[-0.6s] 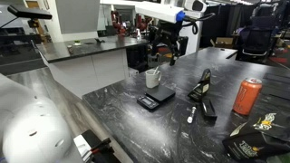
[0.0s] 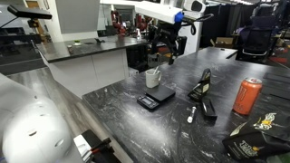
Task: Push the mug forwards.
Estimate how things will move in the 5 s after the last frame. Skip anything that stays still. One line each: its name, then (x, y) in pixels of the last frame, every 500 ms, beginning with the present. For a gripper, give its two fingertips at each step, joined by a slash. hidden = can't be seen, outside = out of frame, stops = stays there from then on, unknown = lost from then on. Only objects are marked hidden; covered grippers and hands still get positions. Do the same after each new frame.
gripper: (171, 64)/(154, 55) (172, 67)/(161, 58) (171, 74)/(164, 67) (174, 75)/(167, 69) (171, 79)/(165, 73) (167, 79)/(162, 73) (165, 80)/(159, 74) (166, 76)/(159, 69) (169, 77)/(161, 72) (166, 78)/(158, 73) (161, 77)/(152, 71)

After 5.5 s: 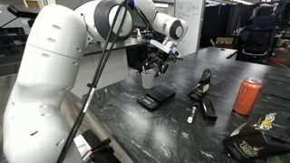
white mug: (148, 79) (148, 79) (148, 79) (148, 79) (148, 79) (147, 80) (145, 81) (143, 82) stops
white spoon: (145, 73) (147, 74) (148, 74) (148, 74) (148, 74) (146, 74) (144, 76) (141, 77) stops
gripper: (156, 77)/(146, 70) (157, 77)/(146, 69) (169, 66)/(157, 62) (174, 62)/(162, 59) (169, 72)/(157, 68) (166, 75)/(154, 72) (161, 78)/(149, 74) (154, 79)/(142, 74) (152, 79)/(141, 73) (162, 68)/(150, 64) (171, 62)/(158, 58)

